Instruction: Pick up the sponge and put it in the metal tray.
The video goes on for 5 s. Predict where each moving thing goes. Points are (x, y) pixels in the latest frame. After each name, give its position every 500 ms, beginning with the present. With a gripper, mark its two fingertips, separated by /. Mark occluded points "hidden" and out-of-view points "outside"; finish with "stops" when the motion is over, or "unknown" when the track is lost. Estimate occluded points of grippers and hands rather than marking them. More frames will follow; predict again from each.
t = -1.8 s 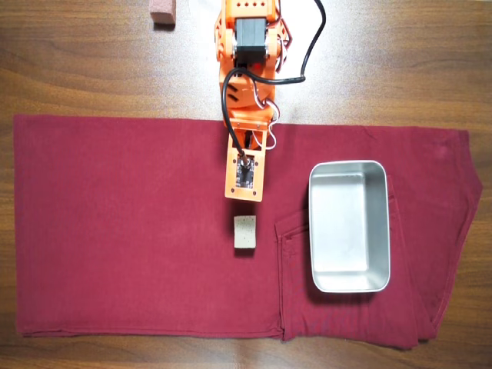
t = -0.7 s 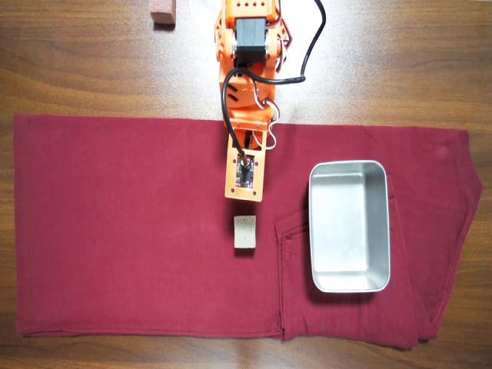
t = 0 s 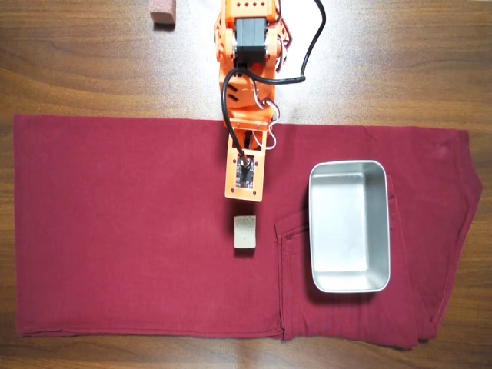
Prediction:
beige sponge: (244, 231) (244, 231) (244, 231) (244, 231) (244, 231) hidden hidden hidden (344, 257) hidden (362, 243)
orange gripper: (243, 160)/(248, 161) (243, 160)/(248, 161) (243, 160)/(248, 161) (243, 160)/(248, 161) (237, 169)/(244, 169) (224, 211)/(264, 213) (225, 228)/(269, 230) (231, 230)/(260, 232) (292, 250)/(316, 246) (348, 234)/(371, 227) (351, 235)/(416, 226)

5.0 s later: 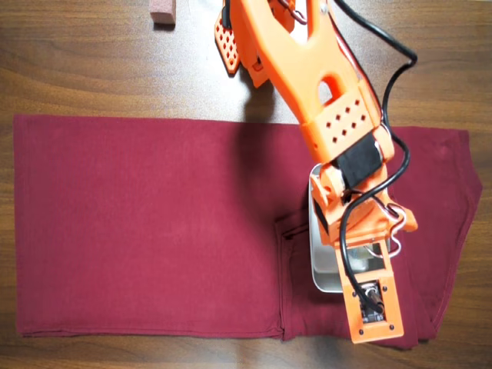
orange gripper: (351, 235)/(416, 226) (297, 253)/(312, 250) (250, 185)/(256, 185) (245, 161)/(251, 161) stops

